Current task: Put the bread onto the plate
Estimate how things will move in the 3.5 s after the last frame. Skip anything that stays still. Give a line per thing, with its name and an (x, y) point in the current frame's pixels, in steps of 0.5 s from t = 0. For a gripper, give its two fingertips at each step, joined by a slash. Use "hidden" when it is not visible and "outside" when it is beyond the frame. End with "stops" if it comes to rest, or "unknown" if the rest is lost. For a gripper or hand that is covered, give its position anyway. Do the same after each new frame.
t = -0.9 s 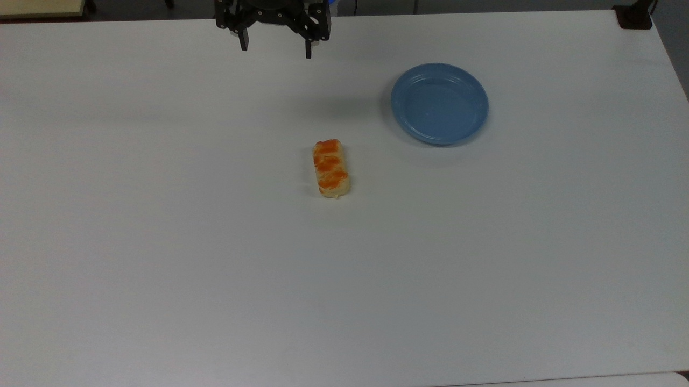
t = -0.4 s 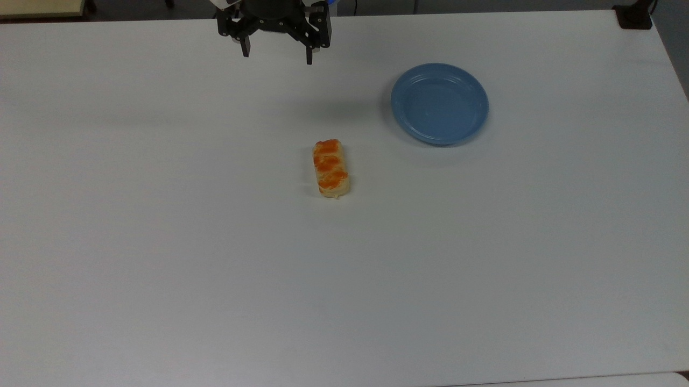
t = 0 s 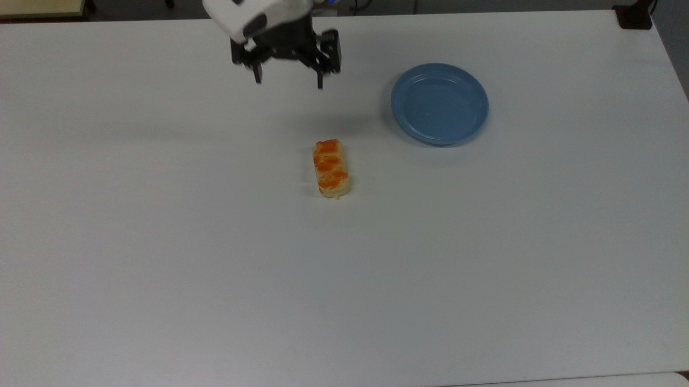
golden bread: (332, 169) (332, 169) (332, 169) (345, 166) (404, 125) (443, 101) stops
gripper: (263, 78)/(318, 84) (307, 141)/(355, 141) (313, 166)/(353, 165) (331, 170)/(346, 169) (394, 124)/(409, 124) (438, 98)/(453, 97) (433, 100)/(470, 100) (384, 114)/(433, 118)

